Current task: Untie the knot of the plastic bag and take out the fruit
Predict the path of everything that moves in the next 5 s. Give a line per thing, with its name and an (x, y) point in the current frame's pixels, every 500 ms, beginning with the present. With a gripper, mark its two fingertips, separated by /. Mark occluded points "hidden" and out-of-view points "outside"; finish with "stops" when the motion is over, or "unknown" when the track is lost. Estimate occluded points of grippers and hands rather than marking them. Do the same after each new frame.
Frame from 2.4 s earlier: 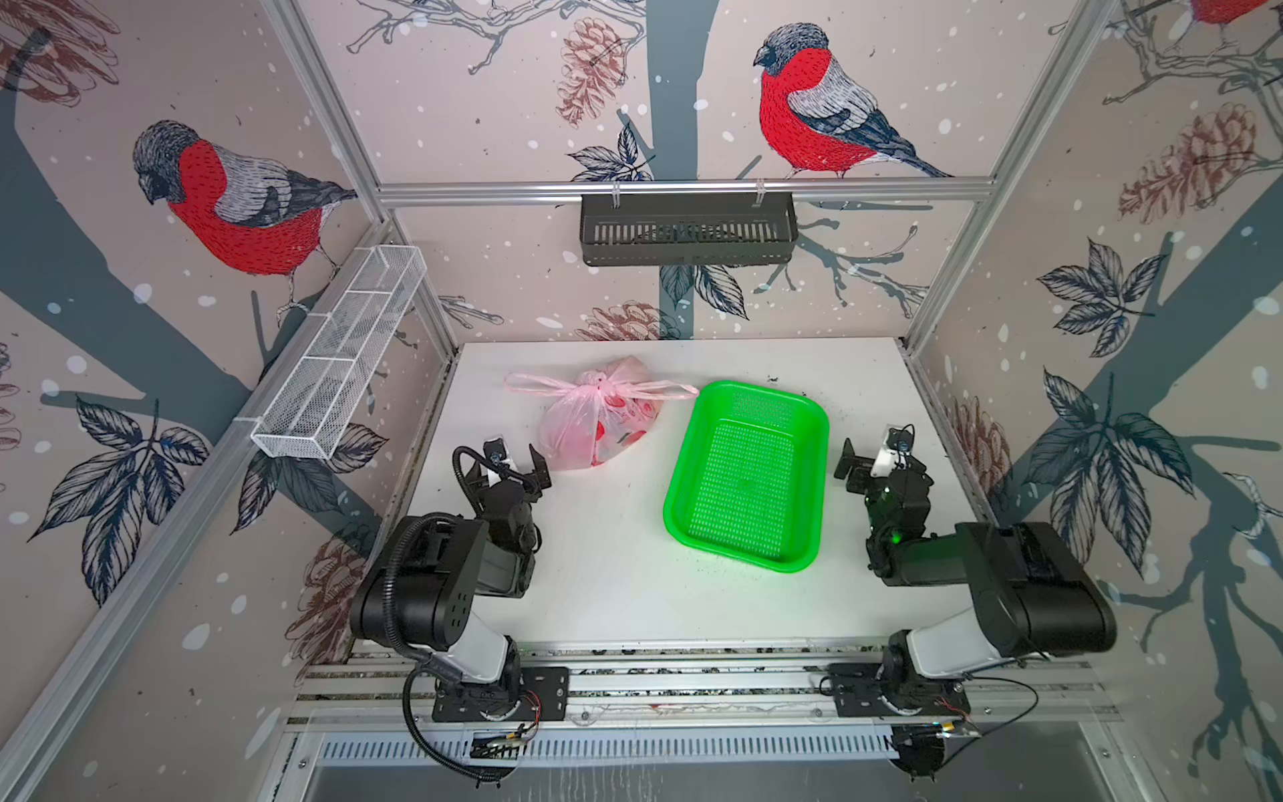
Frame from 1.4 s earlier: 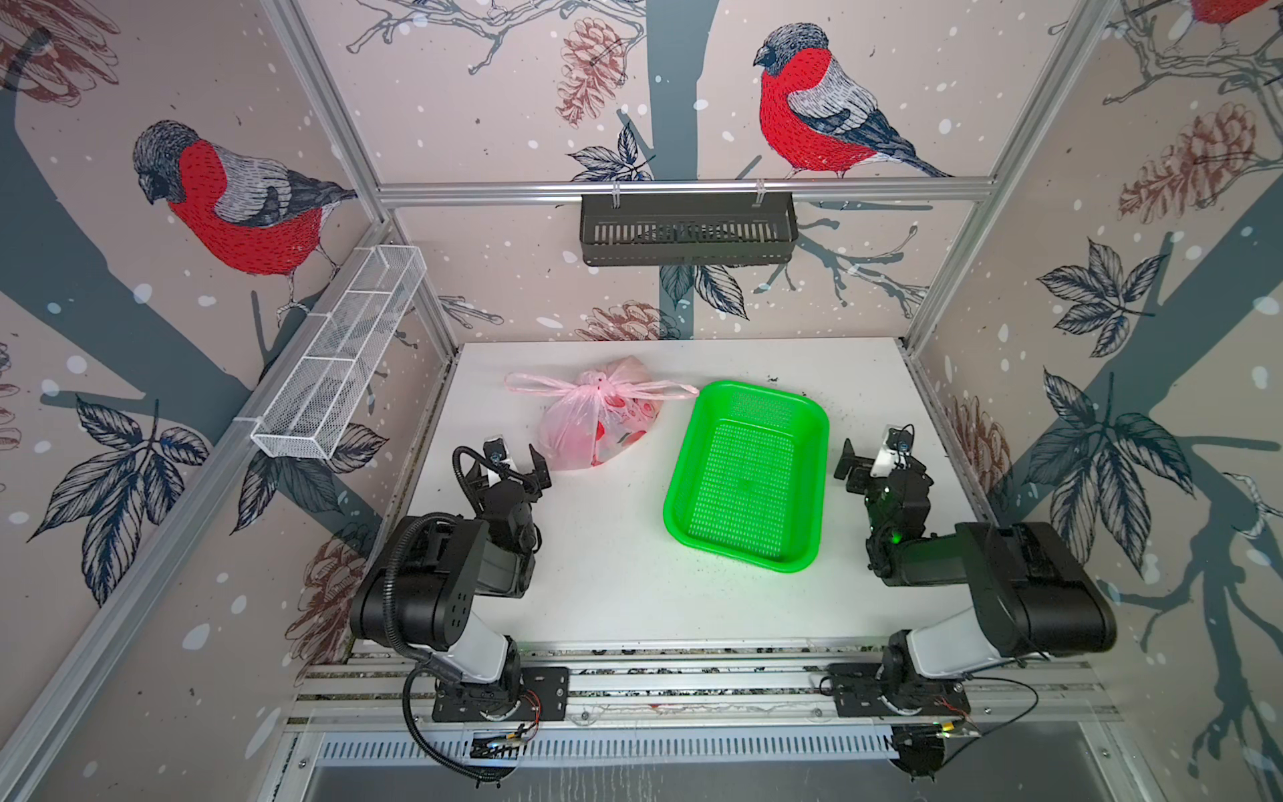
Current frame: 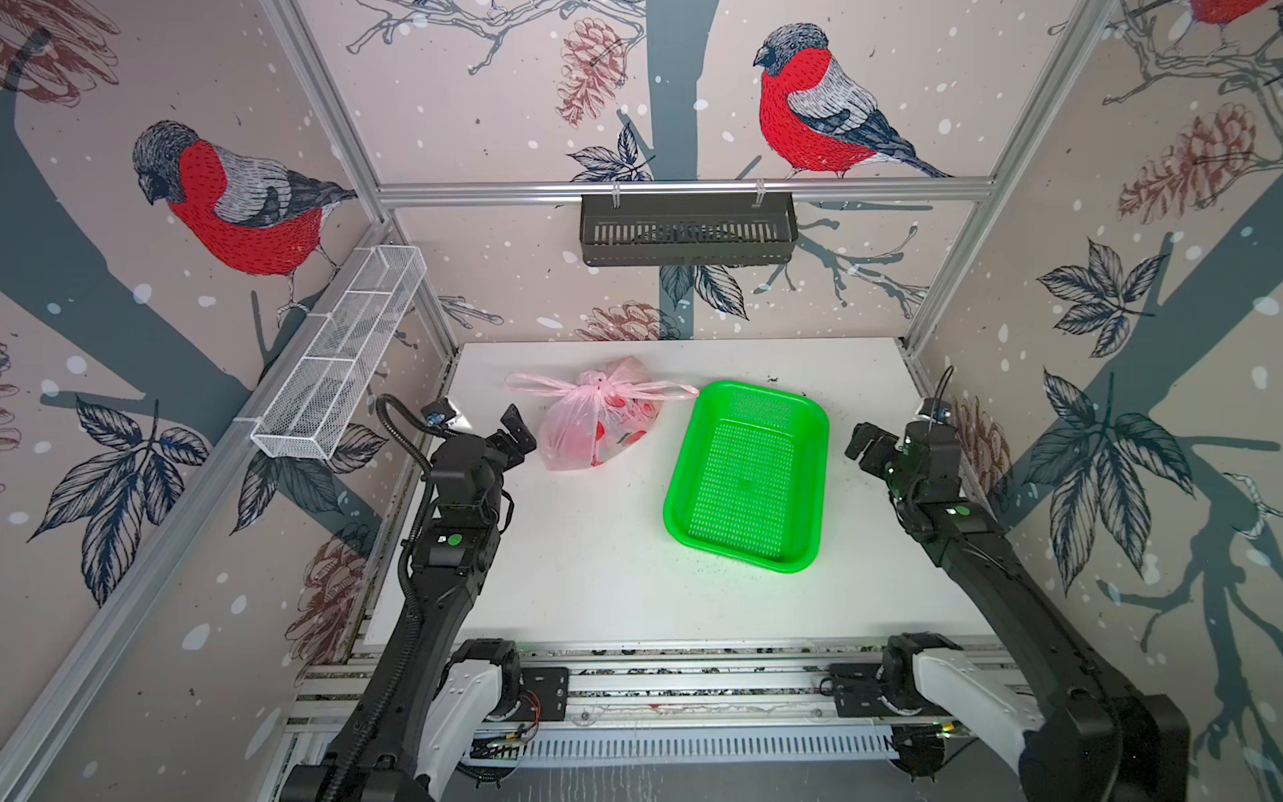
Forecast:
green plastic basket: (748, 475) (748, 475) (748, 475) (748, 475) (756, 484) (765, 494) stops
robot's left gripper: (464, 432)/(513, 407) (568, 460)/(616, 451) (649, 467)/(683, 469) (682, 466)/(700, 468) (692, 485)/(698, 485) (698, 511)/(704, 510) (700, 513)/(707, 511) (691, 504)/(717, 499) (643, 429)/(679, 426) (568, 409)/(601, 407) (565, 401)/(585, 401)
robot's right gripper: (859, 428)/(907, 450) (829, 446)/(869, 461) (816, 468)/(849, 480) (812, 475)/(843, 486) (830, 454)/(861, 467) (839, 444)/(871, 459) (838, 442)/(870, 456) (830, 437)/(865, 452) (802, 428)/(839, 438) (763, 425)/(800, 430) (744, 421)/(779, 425)

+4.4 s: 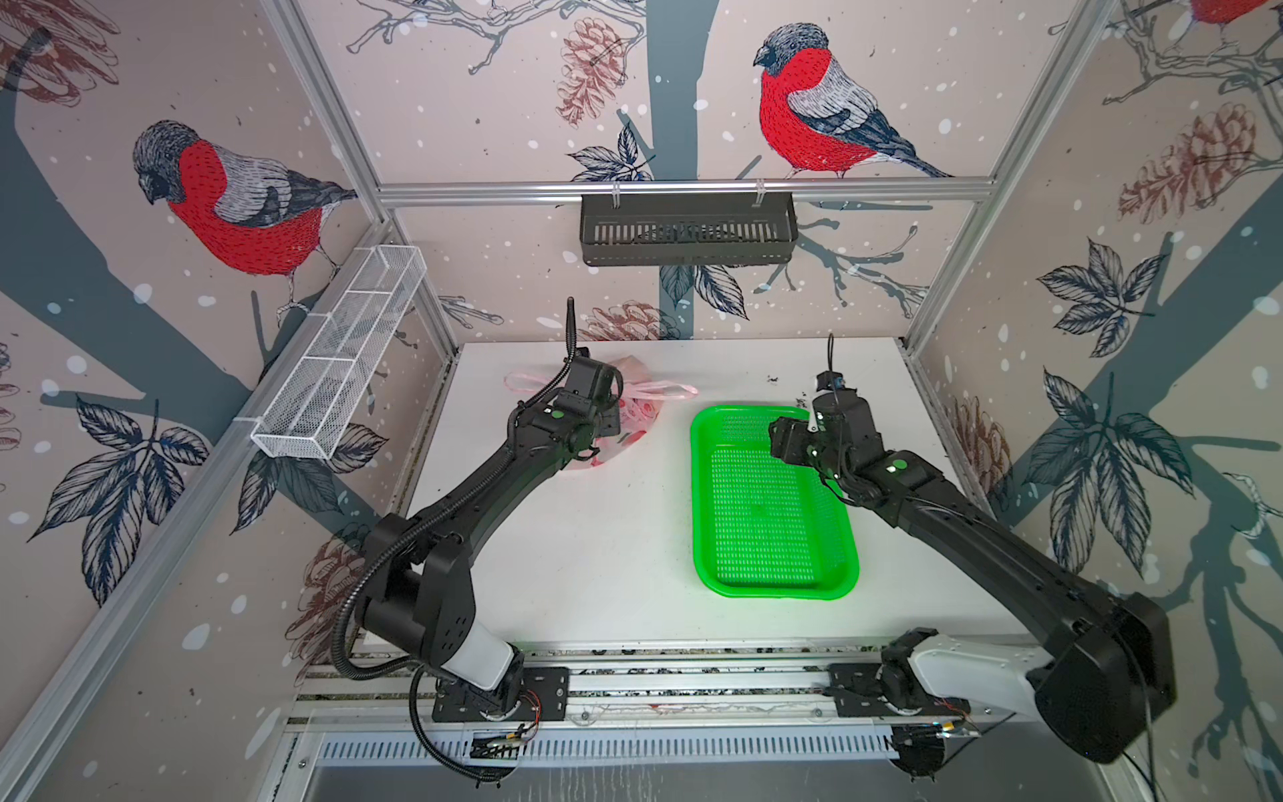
pink plastic bag: (599, 415) (598, 414) (597, 413) (587, 435) (576, 457) (569, 475) (579, 475) (587, 473) (590, 469) (583, 477) (581, 477)
robot's left gripper: (576, 411)/(609, 408) (561, 401)/(588, 402) (566, 423)/(568, 423) (546, 490)/(547, 489) (545, 500)/(546, 499) (544, 502)/(546, 502) (544, 501)/(545, 501) (523, 487)/(524, 486) (510, 488)/(514, 486) (520, 482)/(523, 480) (521, 486)/(523, 485)
robot's right gripper: (771, 427)/(808, 433) (746, 422)/(782, 426) (728, 417)/(760, 418) (665, 406)/(696, 399) (581, 441)/(610, 423) (569, 457)/(593, 445) (590, 440)/(591, 439) (654, 416)/(654, 416) (640, 420)/(657, 415) (612, 449)/(638, 433) (608, 453)/(641, 442)

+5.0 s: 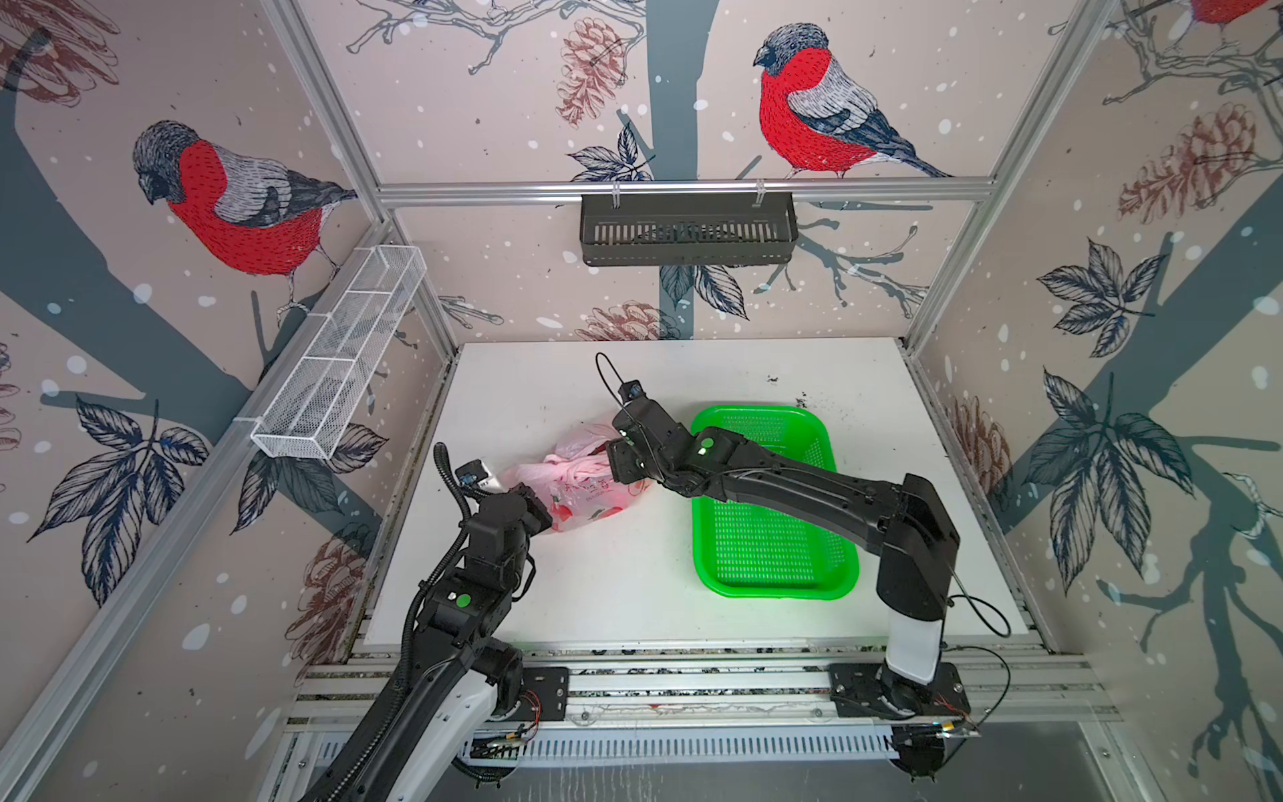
pink plastic bag: (581, 477) (581, 477) (583, 479) (593, 472) (602, 467) stops
robot's left gripper: (521, 486)/(523, 485) (522, 489)/(524, 488) (525, 492)/(527, 491) (514, 489)/(515, 488) (514, 477)/(536, 467) (541, 491)/(587, 481) (569, 460)/(622, 462) (586, 423)/(639, 430) (602, 407)/(610, 408) (555, 424)/(558, 423) (535, 430)/(537, 429)
robot's right gripper: (608, 453)/(641, 442) (612, 466)/(640, 465) (609, 464)/(622, 464) (654, 419)/(658, 420) (662, 421)/(667, 422) (656, 424)/(661, 424) (652, 422)/(657, 423) (653, 426)/(657, 427) (650, 419)/(658, 421) (649, 417)/(677, 414) (644, 465)/(671, 452)

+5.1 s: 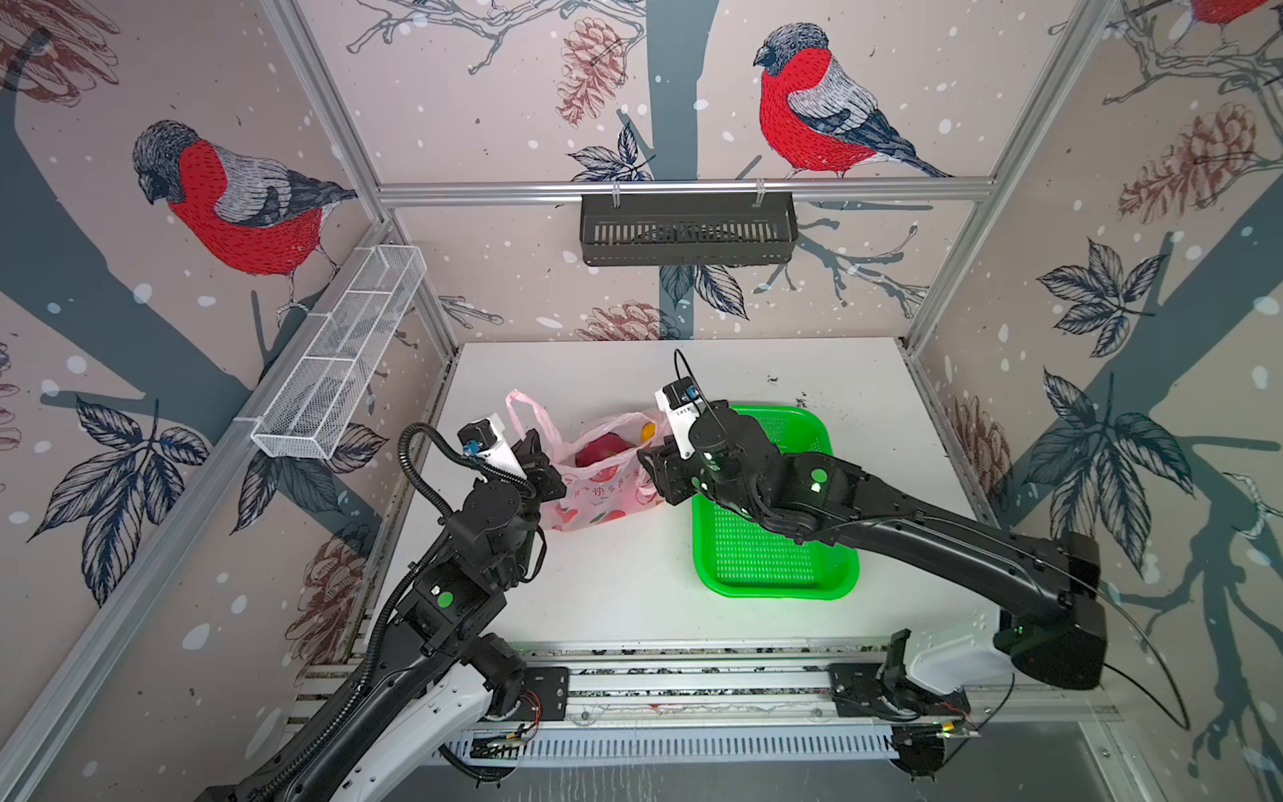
pink plastic bag: (603, 471) (599, 471) (593, 479) (595, 498) stops
robot's left gripper: (532, 432)/(535, 431) (524, 438)/(527, 438) (527, 456)/(529, 455) (522, 484)/(523, 483) (524, 499)/(525, 498) (519, 506)/(521, 505) (521, 510)/(522, 510) (525, 514)/(526, 513) (533, 523)/(535, 522) stops
robot's right gripper: (638, 454)/(663, 442) (600, 426)/(606, 423) (588, 483)/(591, 481) (629, 563)/(633, 561) (615, 522)/(621, 519) (605, 515)/(612, 512) (641, 506)/(648, 503) (660, 521)/(666, 518) (642, 521)/(648, 519) (627, 513)/(639, 507) (616, 510)/(635, 500)

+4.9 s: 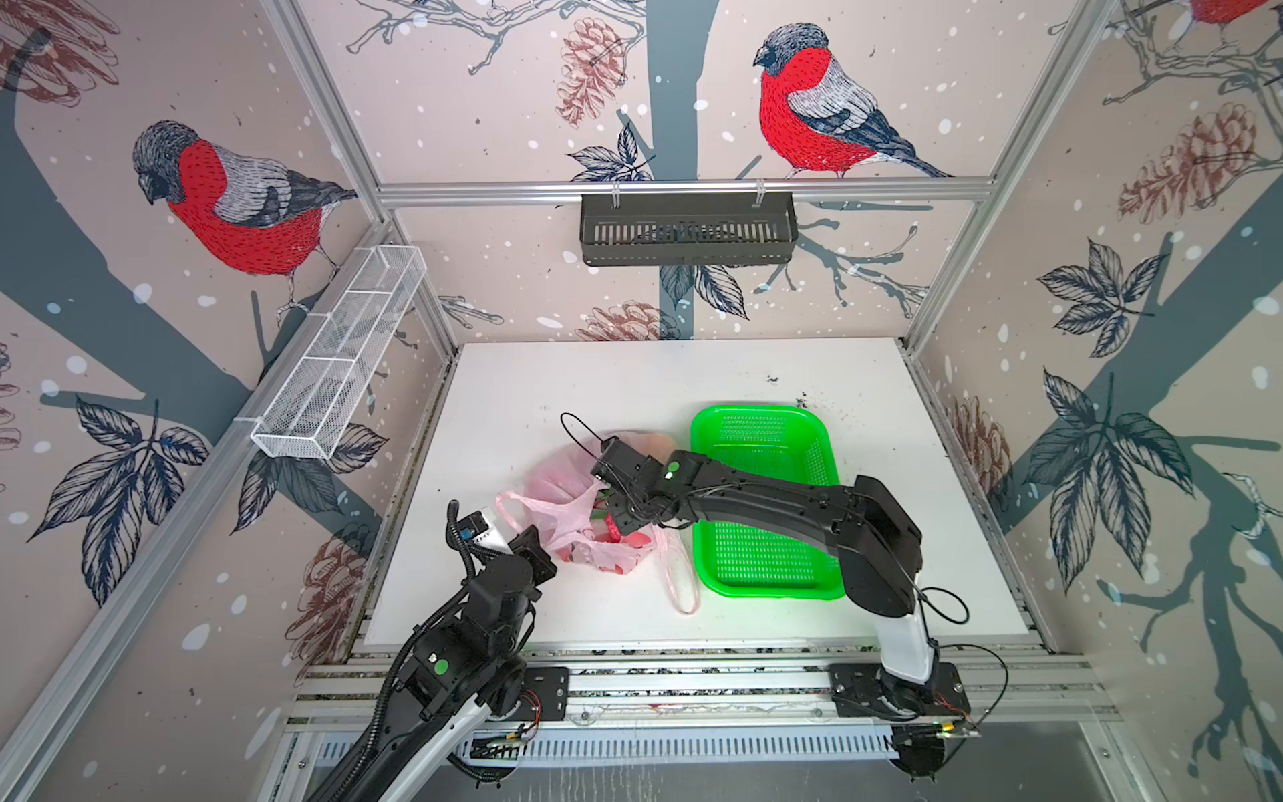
robot's right gripper: (618, 513)/(636, 503) (610, 515)/(630, 503) (607, 521)/(635, 504) (604, 529)/(633, 511) (610, 523)/(626, 514) (602, 509)/(623, 497) (597, 502)/(619, 490) (591, 494)/(613, 485) (608, 509)/(630, 499) stops

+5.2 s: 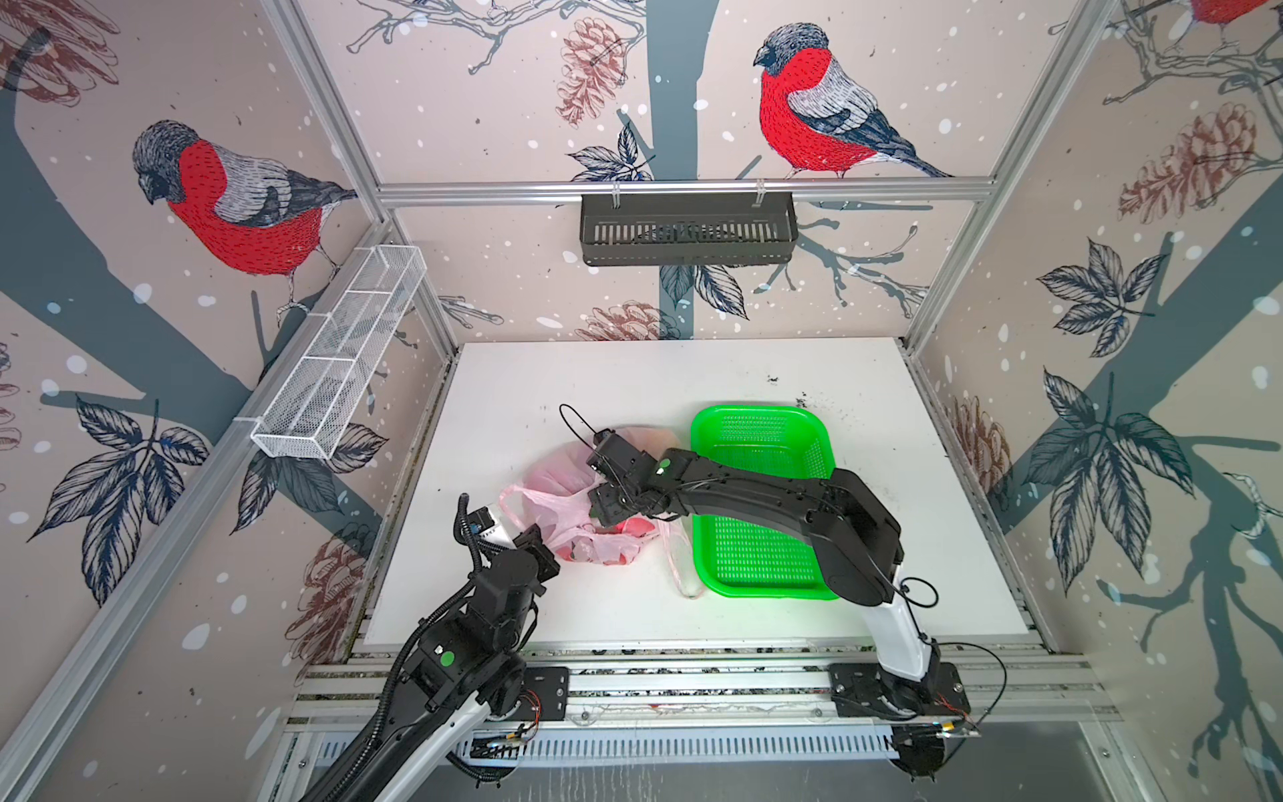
small red fruit: hidden hidden hidden hidden hidden hidden (624, 494) (711, 447) (730, 452) stops
robot's right gripper: (597, 507)/(631, 489) (591, 512)/(625, 492) (598, 525)/(633, 503) (598, 528)/(631, 508) (602, 520)/(621, 508) (600, 505)/(621, 494) (608, 482)/(631, 471) (703, 434)/(727, 431) (719, 439)/(741, 438) (717, 445)/(739, 444) (712, 448)/(741, 447)

